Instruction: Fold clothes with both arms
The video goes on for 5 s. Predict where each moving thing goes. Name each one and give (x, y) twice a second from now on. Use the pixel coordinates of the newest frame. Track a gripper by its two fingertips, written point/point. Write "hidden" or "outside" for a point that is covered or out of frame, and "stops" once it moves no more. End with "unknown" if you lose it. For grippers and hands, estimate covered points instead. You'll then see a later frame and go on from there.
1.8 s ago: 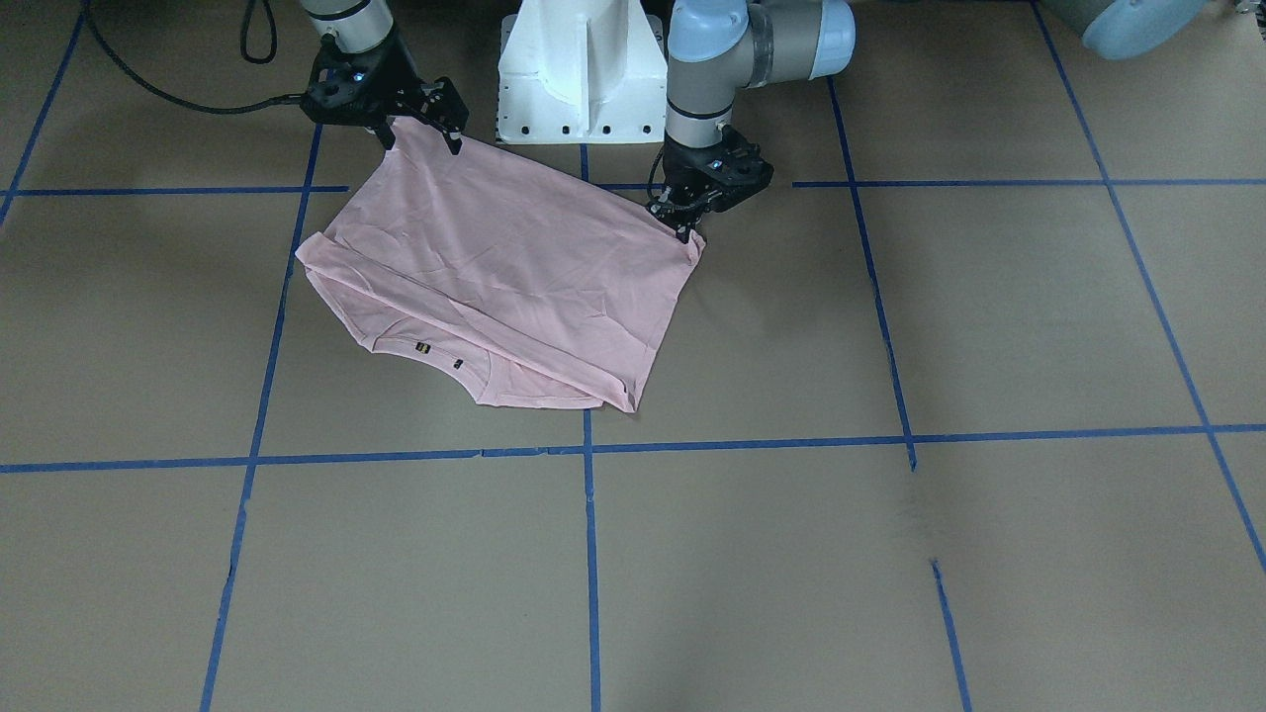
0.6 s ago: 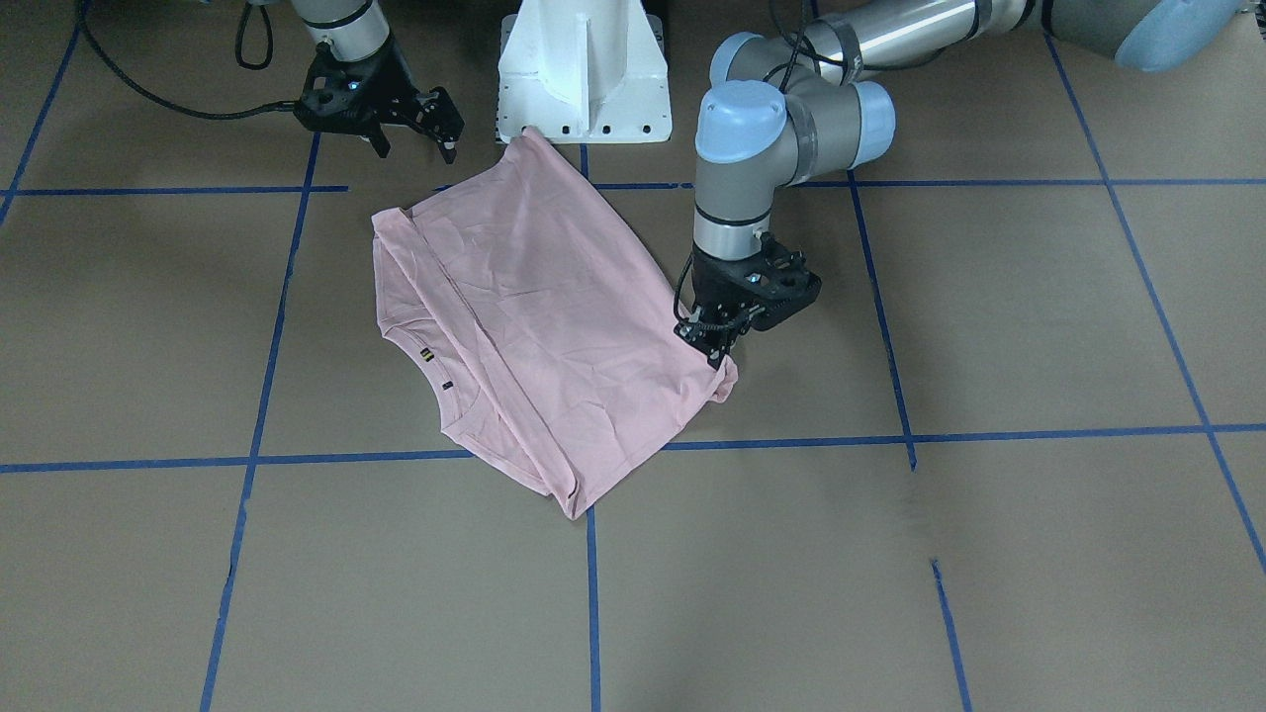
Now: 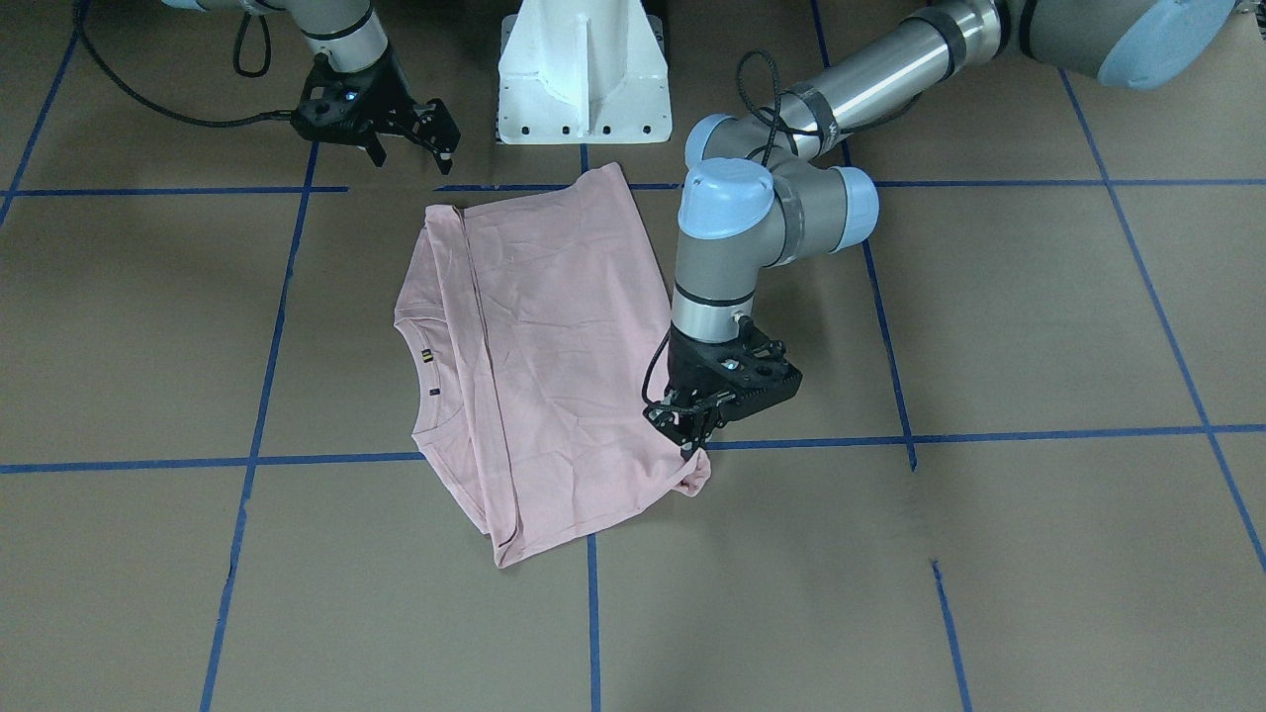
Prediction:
pink T-shirt: (550, 362) (559, 388) (566, 399) (573, 408) stops
robot's left gripper: (692, 457)/(691, 457) (685, 521)/(684, 521) (706, 549)/(705, 549) (749, 555)/(703, 568) (768, 461)/(700, 479) (742, 308)/(686, 330) (696, 229)/(654, 256) (681, 205)/(641, 233) (684, 212)/(652, 236) stops
robot's right gripper: (448, 173)/(386, 167) (445, 179)/(384, 172) (442, 186)/(380, 178) (447, 195)/(386, 187) (465, 217)/(405, 205) (480, 226)/(420, 215) stops

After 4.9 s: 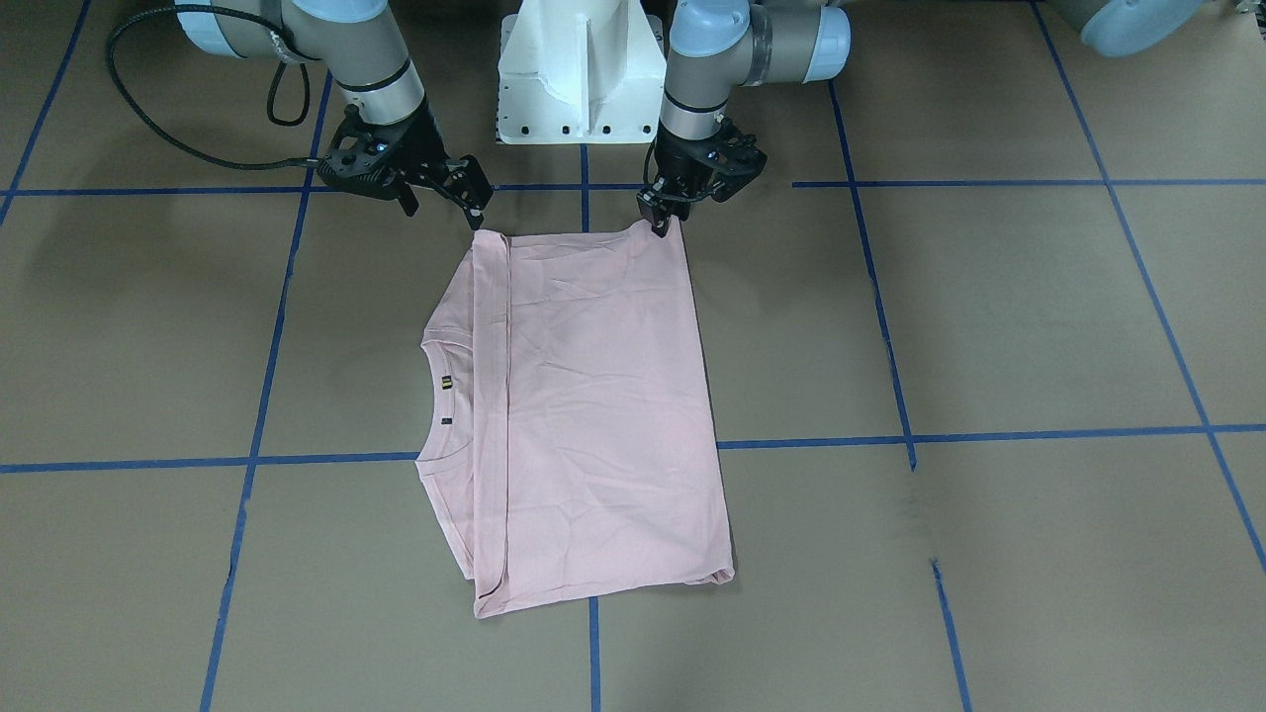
robot's right gripper: (478, 228)/(418, 217) (479, 229)/(418, 217) (485, 236)/(427, 221) (511, 269)/(458, 246) (505, 282)/(453, 257) (506, 281)/(455, 255) (508, 276)/(456, 251) (508, 274)/(459, 250) (494, 269)/(479, 261) (491, 264)/(488, 262) (492, 254)/(490, 253)

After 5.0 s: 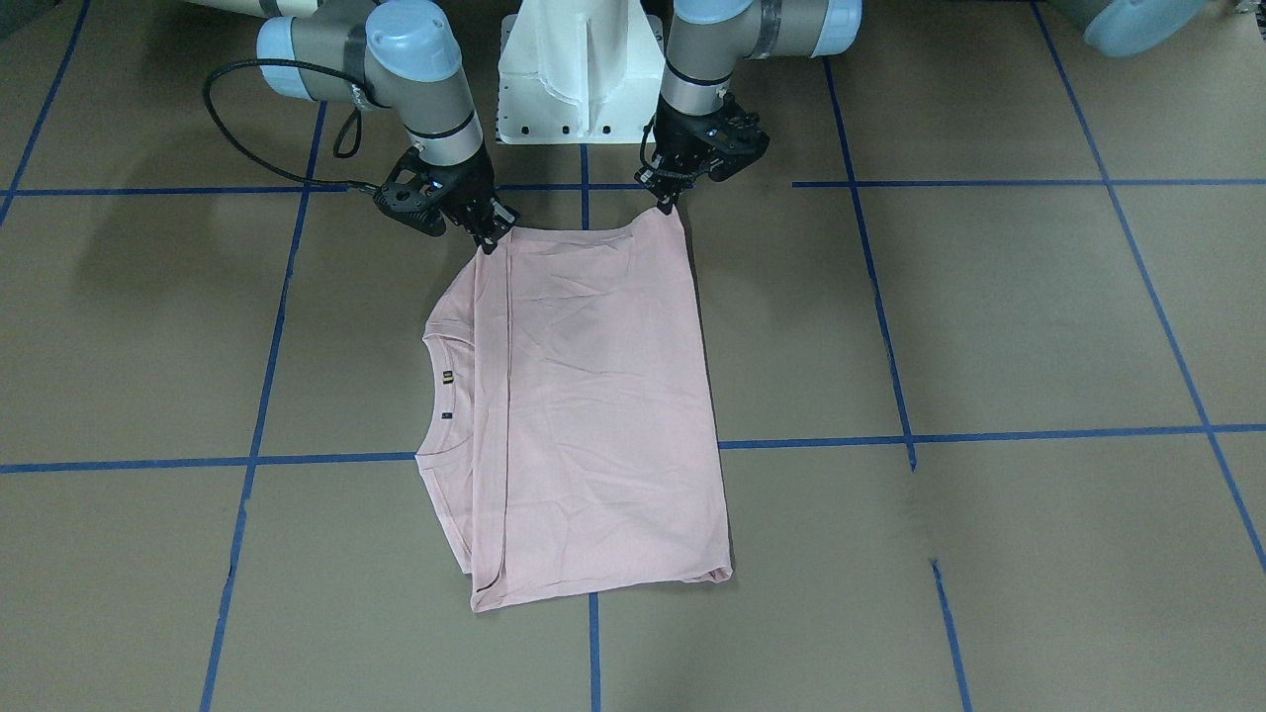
pink T-shirt: (578, 409) (580, 377) (583, 345) (585, 313) (587, 338) (589, 369) (591, 399) (599, 415) (608, 430) stops
robot's left gripper: (665, 213)/(664, 214) (669, 180)/(668, 181) (674, 123)/(672, 124) (672, 141)/(671, 142) (692, 242)/(691, 242) (693, 303)/(692, 304) (739, 430)/(738, 430) (778, 470)/(747, 483) (788, 454)/(727, 476) (812, 413)/(748, 425) (975, 339)/(901, 339)
robot's right gripper: (492, 253)/(490, 252) (501, 223)/(498, 222) (513, 157)/(510, 156) (503, 188)/(501, 187) (497, 267)/(494, 267) (511, 333)/(508, 332) (484, 445)/(482, 444) (501, 520)/(462, 498) (501, 531)/(440, 496) (382, 548)/(315, 519) (69, 483)/outside

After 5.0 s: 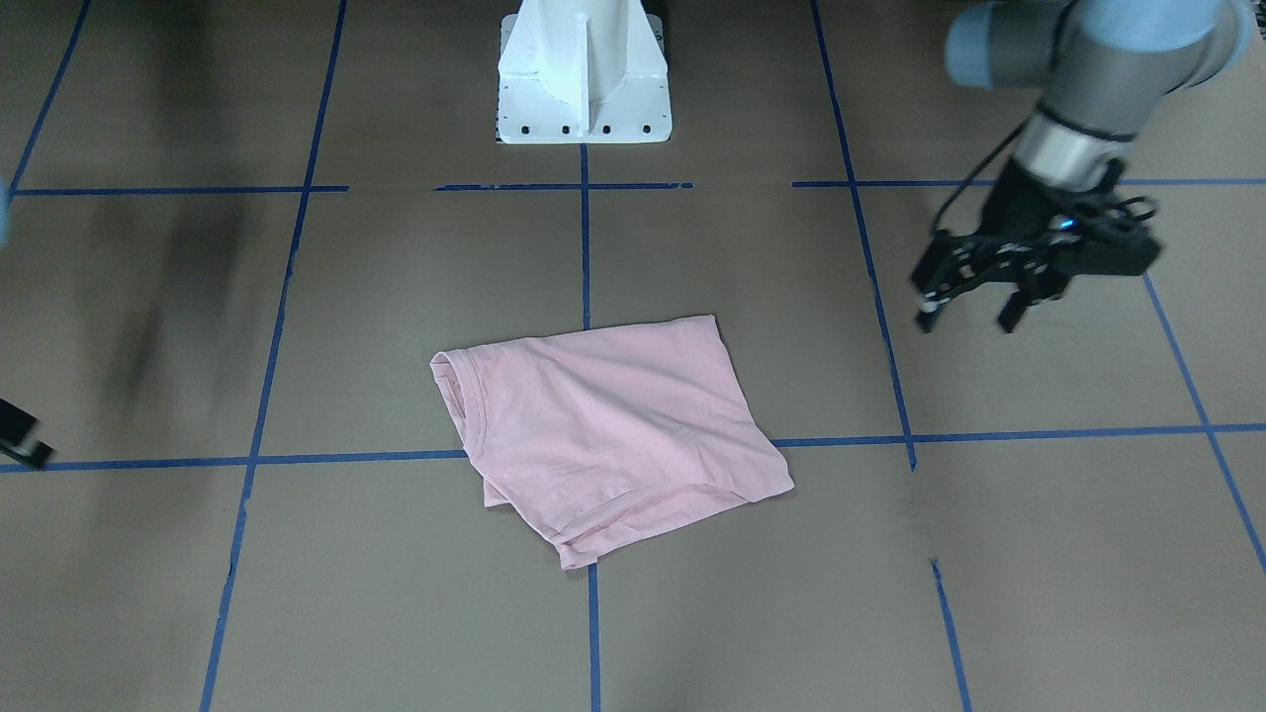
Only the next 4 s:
robot's left gripper: (991, 334)/(916, 333) (1233, 273)/(1144, 264) outside outside outside outside outside stops
robot's right gripper: (50, 474)/outside outside outside outside outside outside outside outside outside

